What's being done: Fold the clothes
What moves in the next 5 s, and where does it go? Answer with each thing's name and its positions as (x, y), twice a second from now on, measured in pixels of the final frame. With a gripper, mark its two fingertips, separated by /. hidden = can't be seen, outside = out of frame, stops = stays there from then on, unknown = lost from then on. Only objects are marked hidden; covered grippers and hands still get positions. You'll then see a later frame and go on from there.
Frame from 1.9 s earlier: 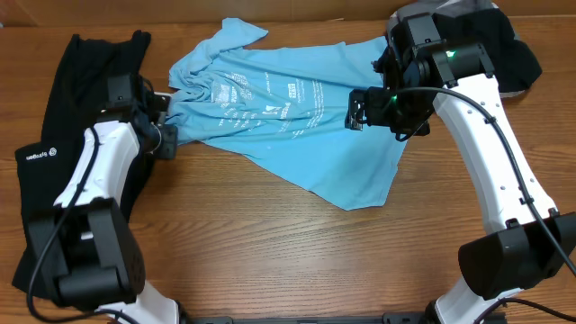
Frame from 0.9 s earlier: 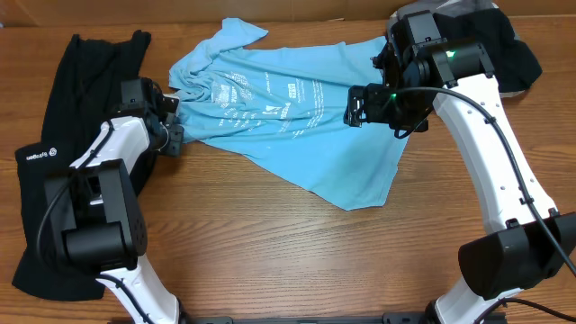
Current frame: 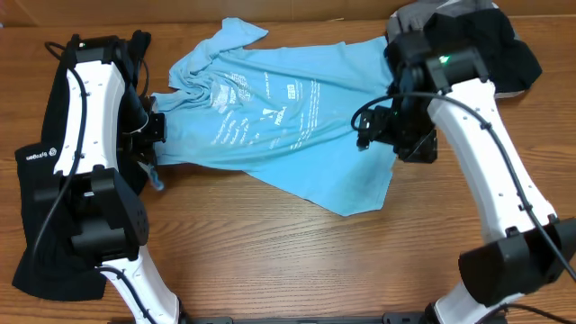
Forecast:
light blue T-shirt: (291, 114) (292, 114) (297, 110) (296, 110) (296, 116) (297, 126) (297, 136) (294, 137) (290, 127) (288, 124) (287, 121)
robot's left gripper: (154, 164)/(155, 164) (181, 154)/(182, 154) (172, 129)/(172, 129) (167, 123)/(167, 123) (167, 124)/(167, 124) (167, 137)/(167, 137) (173, 171)/(173, 171) (174, 184)/(175, 184) (168, 154)/(168, 154) (170, 124)/(170, 124) (192, 126)/(192, 126)
robot's right gripper: (362, 150)/(404, 160) (343, 199)/(379, 209) (342, 208)/(369, 217) (362, 207)/(362, 208) (382, 220)/(383, 220) (392, 229)/(392, 230) (406, 241)/(406, 241) (416, 207)/(416, 207) (406, 174)/(406, 175) (398, 154)/(398, 154) (418, 146)/(418, 146)

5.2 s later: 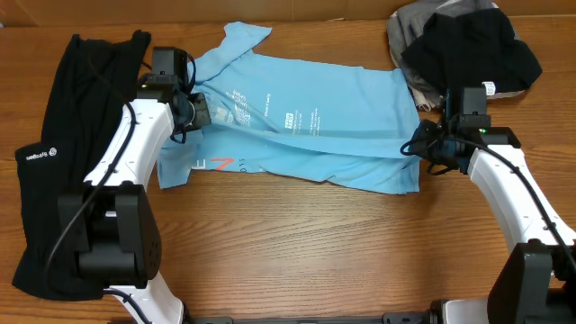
robot's left gripper: (192, 119)/(192, 119) (189, 116)/(195, 115) (162, 116)/(204, 108) (143, 108)/(192, 97) (130, 126)/(183, 114) (119, 157)/(174, 140) (155, 193)/(198, 176) (153, 187)/(186, 170) (160, 187)/(187, 174) (170, 186)/(171, 186) (161, 182)/(161, 182)
robot's right gripper: (420, 145)/(420, 145) (414, 146)/(414, 146) (394, 140)/(431, 155) (390, 142)/(430, 162) (385, 169)/(428, 192) (376, 198)/(417, 221) (372, 194)/(411, 217) (366, 193)/(405, 212) (380, 187)/(418, 209) (385, 190)/(424, 212) (383, 195)/(412, 209)

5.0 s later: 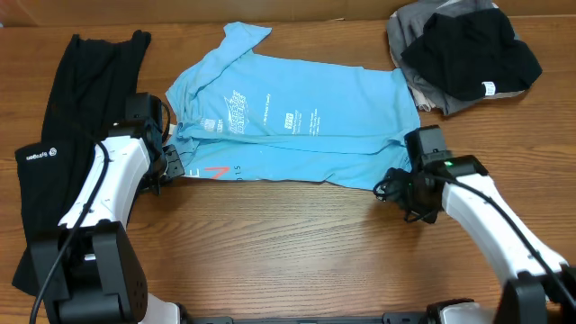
light blue T-shirt: (285, 121) (285, 121) (288, 132) (294, 149) (297, 157) (296, 159) (294, 162) stops
robot's left gripper: (161, 182)/(161, 182) (161, 184)/(161, 184) (161, 197)/(161, 197) (160, 215)/(160, 215) (156, 205)/(157, 205) (153, 202)/(153, 202) (146, 203)/(148, 202) (135, 199)/(165, 186) (198, 73)/(234, 78) (227, 33)/(257, 41) (231, 61)/(253, 67)
robot's right gripper: (383, 195)/(412, 209) (392, 186)/(414, 195) (413, 194)/(414, 194) (446, 219)/(447, 219) (437, 221)/(437, 221) (426, 222)/(426, 222) (425, 222)/(430, 226) (420, 210)/(434, 222) (438, 151)/(468, 165) stops

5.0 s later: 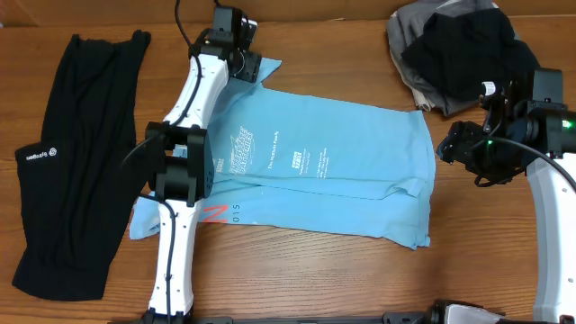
light blue T-shirt: (291, 166) (291, 166) (291, 166) (291, 166) (291, 166) (291, 167) (288, 170) (284, 175) (284, 181) (284, 188) (284, 188)
robot's left gripper: (231, 61)/(253, 67) (240, 59)/(244, 60) (232, 47)/(236, 48) (232, 64)/(232, 64) (233, 74)/(233, 74) (229, 83)/(230, 83) (222, 92)/(222, 92) (212, 88)/(213, 88) (205, 141)/(205, 141) (177, 155)/(201, 161) (163, 132)/(207, 140)
robot's right gripper: (437, 151)/(467, 164) (439, 145)/(467, 156) (434, 123)/(456, 132) (410, 115)/(429, 121) (412, 117)/(428, 121) (420, 122)/(420, 123) (425, 132)/(425, 132) (427, 149)/(427, 149) (423, 174)/(423, 174) (409, 180)/(432, 189) (408, 175)/(442, 189)

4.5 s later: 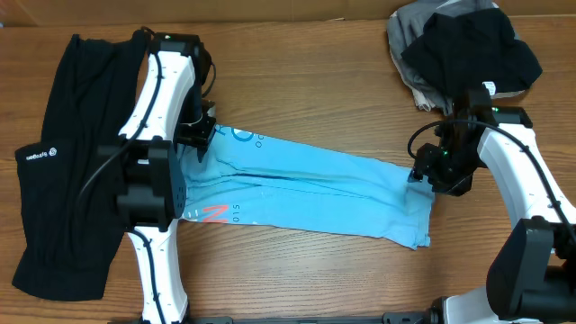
light blue T-shirt: (284, 188) (284, 188) (284, 187) (289, 187) (319, 186) (322, 185) (308, 185) stops
robot's left gripper: (177, 155)/(201, 161) (163, 132)/(207, 140) (151, 67)/(201, 70) (151, 66)/(201, 68) stops
robot's right gripper: (409, 180)/(432, 189) (408, 175)/(442, 189) (403, 199)/(433, 213) (418, 206)/(419, 206) (480, 187)/(481, 187) (426, 168)/(426, 168) (352, 170)/(378, 175) (367, 176)/(396, 182) (378, 189)/(392, 191) (382, 192)/(382, 192) (333, 207)/(346, 206)

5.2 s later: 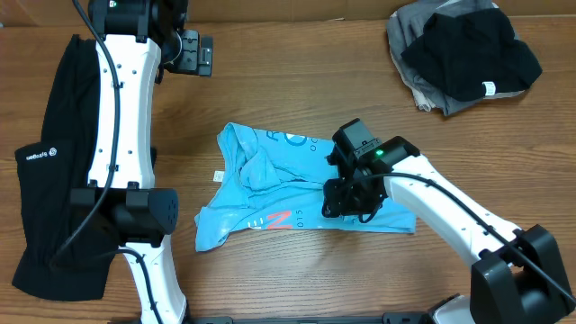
light blue T-shirt: (305, 185) (305, 185) (305, 185) (305, 185) (293, 181) (281, 176) (277, 173) (290, 175) (318, 183) (327, 186) (329, 186)
robot's left gripper: (154, 64)/(204, 66) (190, 90)/(232, 97) (217, 150)/(249, 155) (209, 165)/(247, 173) (217, 182)/(252, 190) (222, 174)/(223, 174) (216, 159)/(217, 159) (243, 150)/(244, 150) (311, 164)/(312, 165) (332, 166)/(333, 166) (344, 166)/(345, 166)
robot's right gripper: (326, 212)/(344, 210) (364, 159)/(391, 163) (386, 153)/(417, 159) (388, 152)/(419, 158) (389, 151)/(420, 157) (393, 150)/(393, 150) (363, 181)/(363, 181) (361, 189)/(361, 189) stops

